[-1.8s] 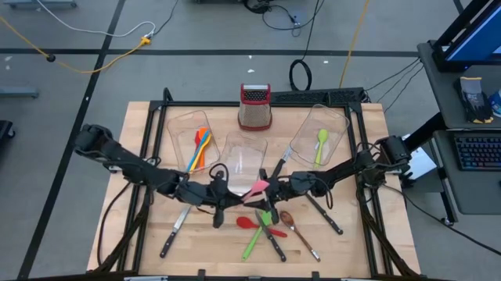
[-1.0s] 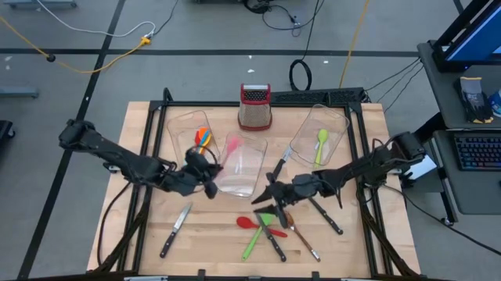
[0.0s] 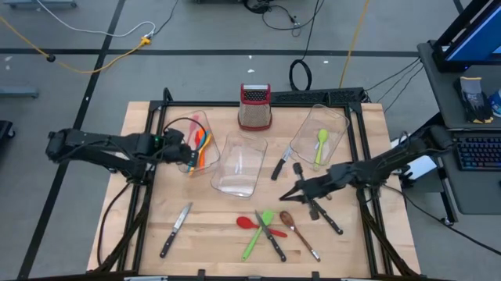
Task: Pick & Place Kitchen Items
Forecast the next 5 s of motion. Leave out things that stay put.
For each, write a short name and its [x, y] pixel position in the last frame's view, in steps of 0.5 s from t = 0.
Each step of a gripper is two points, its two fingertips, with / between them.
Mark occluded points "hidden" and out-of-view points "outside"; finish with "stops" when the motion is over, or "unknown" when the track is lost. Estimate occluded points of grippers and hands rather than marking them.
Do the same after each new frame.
pink spoon: [193, 132] [196, 133] [198, 136] [200, 139] [196, 144] stops
robot's left gripper: [186, 150]/[186, 150] [192, 149]/[192, 149] [191, 152]/[191, 152] [192, 154]/[193, 155] [190, 156]/[197, 158] [206, 155]/[211, 158] [205, 191]/[208, 194] [191, 214]/[194, 217] [183, 229]/[186, 231] [184, 230]/[188, 232] [178, 234]/[182, 236]
robot's right gripper: [279, 199]/[279, 199] [298, 193]/[298, 193] [310, 192]/[310, 192] [310, 192]/[310, 192] [310, 192]/[310, 192] [310, 192]/[310, 192] [310, 192]/[310, 192] [310, 192]/[310, 192] [303, 182]/[303, 182] [301, 175]/[301, 175] [301, 173]/[301, 173]

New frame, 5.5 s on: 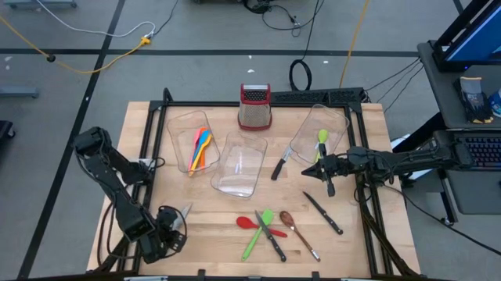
black-handled knife: [176, 230] [175, 229] [175, 229] [177, 229] [190, 225] [218, 214] [243, 178] [245, 151] [244, 156] [243, 162] [243, 165]
robot's left gripper: [172, 237]/[179, 240] [168, 236]/[179, 241] [165, 237]/[176, 243] [170, 238]/[173, 240] [184, 236]/[186, 238] [214, 227]/[216, 229] [243, 193]/[244, 195] [243, 160]/[244, 161] [237, 167]/[239, 168] [237, 172]/[239, 173] [237, 174]/[239, 175]

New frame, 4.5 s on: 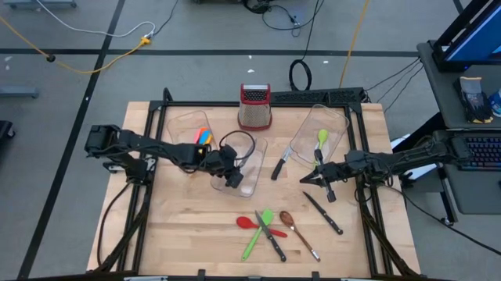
black-handled knife: [243, 162] [243, 165] [245, 169] [246, 170] [248, 174] stops
clear plastic container: [193, 141] [194, 143] [194, 144] [195, 146] [191, 152] stops
robot's left gripper: [237, 172]/[239, 173] [237, 174]/[239, 175] [235, 178]/[237, 180] [235, 179]/[236, 180] [237, 178]/[240, 182] [235, 175]/[240, 181] [231, 174]/[234, 182] [217, 174]/[219, 184] [211, 180]/[212, 189] [204, 177]/[204, 187] [202, 178]/[202, 188]
robot's right gripper: [299, 182]/[299, 182] [299, 182]/[299, 182] [299, 182]/[299, 182] [299, 182]/[299, 182] [300, 182]/[300, 182] [300, 181]/[300, 181] [306, 190]/[306, 190] [315, 204]/[315, 204] [311, 217]/[310, 216] [297, 222]/[296, 218] [311, 227]/[310, 220]

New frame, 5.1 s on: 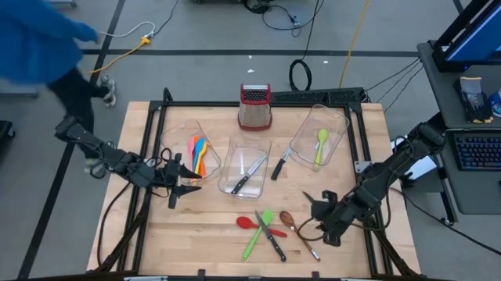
robot's right gripper: [317, 228]/[317, 222] [332, 227]/[335, 223] [331, 224]/[334, 221] [333, 223]/[337, 220] [331, 221]/[335, 218] [329, 223]/[332, 220] [329, 224]/[332, 220] [327, 223]/[332, 218] stops

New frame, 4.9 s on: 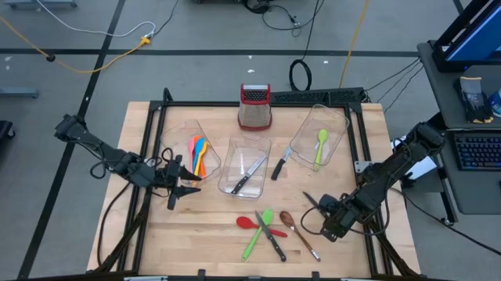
black-handled knife: [323, 213] [323, 213] [323, 213] [323, 213] [323, 212] [325, 210] [323, 211] [311, 203] [300, 199] [289, 196] [281, 189]
robot's left gripper: [202, 180]/[201, 190] [202, 180]/[201, 190] [202, 180]/[201, 190] [202, 180]/[201, 190] [202, 180]/[201, 190] [202, 180]/[201, 190] [202, 180]/[201, 190] [202, 180]/[202, 190] [203, 180]/[202, 190] [212, 186]/[210, 197] [228, 187]/[226, 197]
robot's right gripper: [326, 228]/[332, 219] [331, 226]/[338, 218] [330, 226]/[337, 219] [332, 221]/[340, 215] [335, 218]/[341, 214] [337, 213]/[339, 211] [333, 215]/[335, 213] [322, 216]/[324, 215] [305, 222]/[306, 220] [290, 215]/[289, 212] [282, 196]/[281, 193]

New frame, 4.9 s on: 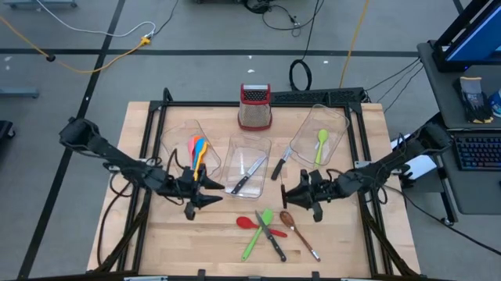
black-handled knife: [283, 190] [275, 184] [267, 181] [264, 181] [261, 180] [257, 180] [256, 180] [256, 179] [254, 166] [243, 158] [250, 158]
robot's left gripper: [225, 188]/[222, 198] [247, 188]/[246, 199] [258, 187]/[256, 201] [258, 182]/[257, 198] [259, 180]/[258, 196] [262, 185]/[261, 201] [261, 193]/[261, 196] [259, 193]/[259, 196] [254, 185]/[255, 187] [243, 179]/[245, 181] [242, 177]/[244, 179]
robot's right gripper: [283, 199]/[282, 196] [275, 188]/[274, 185] [263, 195]/[262, 192] [262, 192]/[261, 188] [261, 191]/[260, 188] [255, 194]/[254, 191] [254, 193]/[254, 190] [254, 198]/[253, 191] [254, 202]/[254, 195] [261, 201]/[261, 194] [272, 196]/[272, 189]

